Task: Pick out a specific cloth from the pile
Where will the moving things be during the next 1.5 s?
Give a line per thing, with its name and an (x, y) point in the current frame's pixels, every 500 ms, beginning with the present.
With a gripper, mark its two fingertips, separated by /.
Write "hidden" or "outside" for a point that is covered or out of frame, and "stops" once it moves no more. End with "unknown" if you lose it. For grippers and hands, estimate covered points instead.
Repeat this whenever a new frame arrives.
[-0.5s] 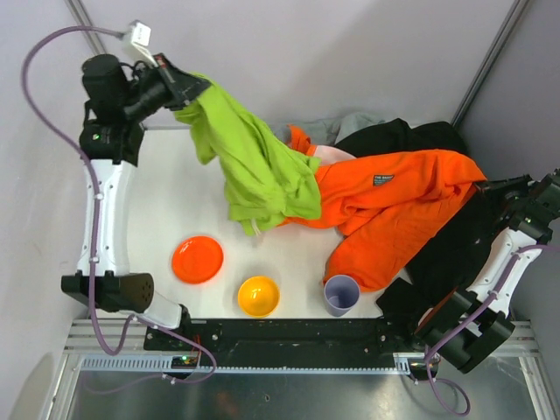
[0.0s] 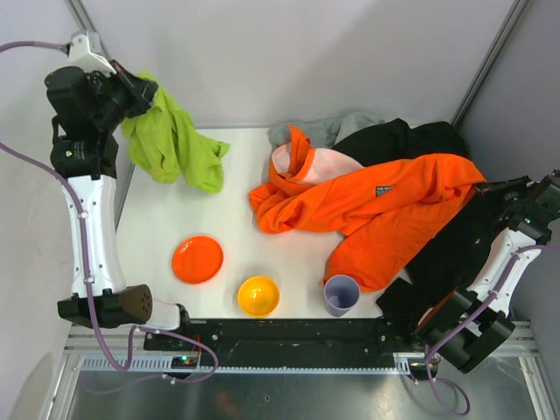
lime green cloth: (173, 140) (179, 172) (183, 192) (183, 192)
robot's left gripper: (155, 83)/(155, 83) (182, 170)/(182, 170) (188, 192)/(191, 189) (180, 184)/(201, 169)
robot's right gripper: (478, 184)/(478, 184) (465, 183)/(467, 188) (458, 166)/(473, 186) (404, 164)/(422, 181)

